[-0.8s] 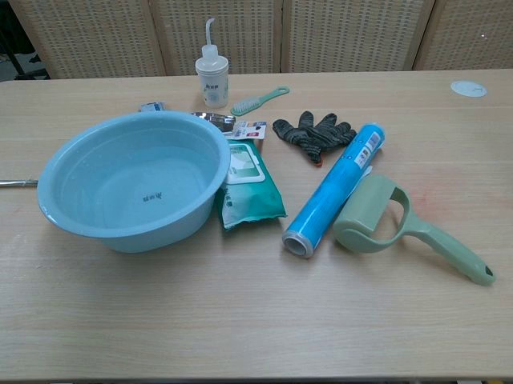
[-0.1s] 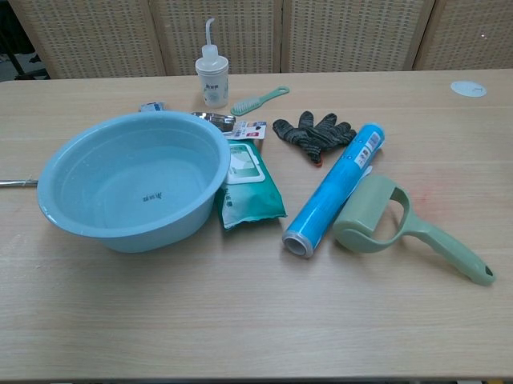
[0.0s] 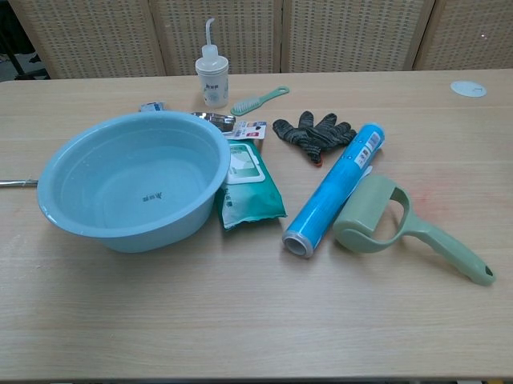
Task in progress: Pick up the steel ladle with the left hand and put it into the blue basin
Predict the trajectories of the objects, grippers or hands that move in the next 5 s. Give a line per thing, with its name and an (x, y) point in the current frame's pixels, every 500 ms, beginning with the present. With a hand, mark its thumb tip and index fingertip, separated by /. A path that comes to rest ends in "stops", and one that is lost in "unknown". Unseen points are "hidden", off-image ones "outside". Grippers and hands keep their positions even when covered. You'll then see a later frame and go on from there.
steel ladle: (29, 183) (29, 183) (29, 183) (29, 183) (29, 183) (29, 184) (29, 176) (28, 159) (24, 143) (8, 144) (48, 127)

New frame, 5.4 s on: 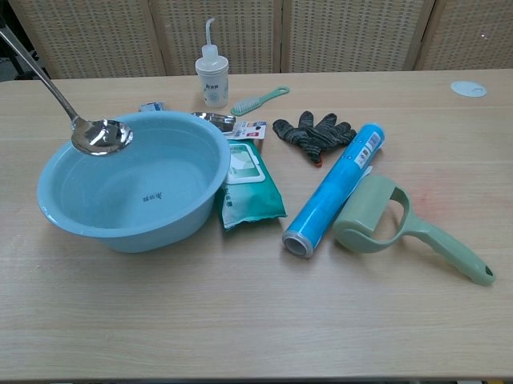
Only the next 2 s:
steel ladle: (80, 114) (142, 155) (152, 165) (161, 140) (146, 122)
left five-fingered robot hand: outside (83, 85)/(99, 86) (106, 106)/(120, 106) (107, 77)/(121, 77) (79, 50)/(94, 50)

